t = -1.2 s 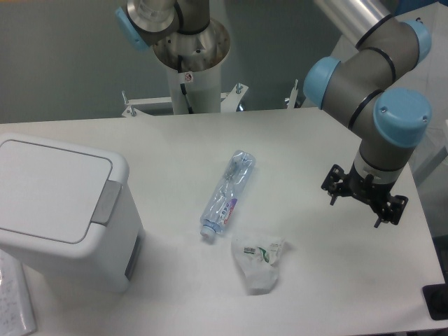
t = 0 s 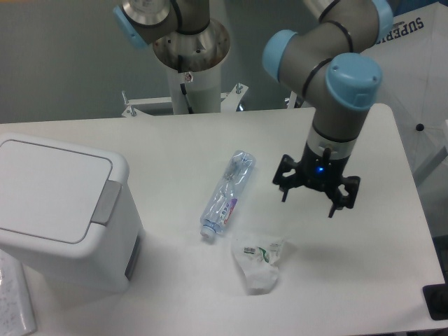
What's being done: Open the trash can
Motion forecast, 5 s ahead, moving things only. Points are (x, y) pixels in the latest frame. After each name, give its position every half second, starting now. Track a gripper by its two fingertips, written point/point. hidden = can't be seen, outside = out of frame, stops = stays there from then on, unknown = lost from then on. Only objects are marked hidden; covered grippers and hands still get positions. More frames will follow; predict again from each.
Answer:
gripper: (333, 210)/(290, 197) (290, 219)/(246, 204) (226, 234)/(179, 211) (195, 232)/(148, 208) (161, 230)/(114, 204) (159, 230)/(114, 205) (160, 233)/(115, 208) (229, 210)/(177, 188) (289, 218)/(240, 198) (321, 218)/(272, 205) (331, 221)/(286, 210)

